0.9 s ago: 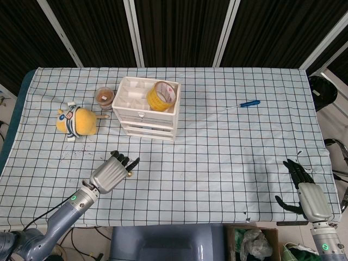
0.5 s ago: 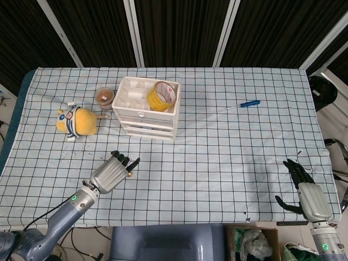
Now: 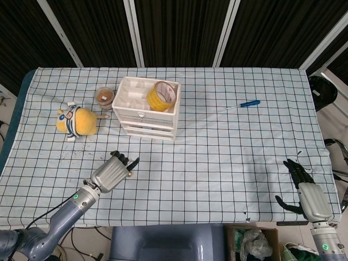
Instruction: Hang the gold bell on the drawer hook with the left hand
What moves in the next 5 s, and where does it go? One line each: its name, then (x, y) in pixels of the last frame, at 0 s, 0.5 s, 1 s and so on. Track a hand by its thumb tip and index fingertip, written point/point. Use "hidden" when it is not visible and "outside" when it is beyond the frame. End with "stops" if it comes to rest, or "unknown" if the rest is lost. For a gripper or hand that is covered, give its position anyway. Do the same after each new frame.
left robot hand: (139, 158)/(128, 159) (138, 164)/(130, 163) (139, 165)/(133, 163) (141, 166)/(135, 164) (141, 166)/(136, 165) (140, 167)/(136, 165) (141, 168)/(137, 166) (143, 161)/(139, 159) (151, 144)/(145, 142) (154, 132)/(149, 130) (151, 126)/(146, 124)

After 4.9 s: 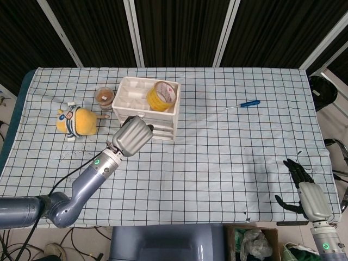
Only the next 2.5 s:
left robot hand: (151, 126)/(146, 124) (151, 126)/(146, 123) (151, 127)/(146, 124) (151, 127)/(146, 125) (146, 126)/(142, 125) (140, 130)/(128, 131)

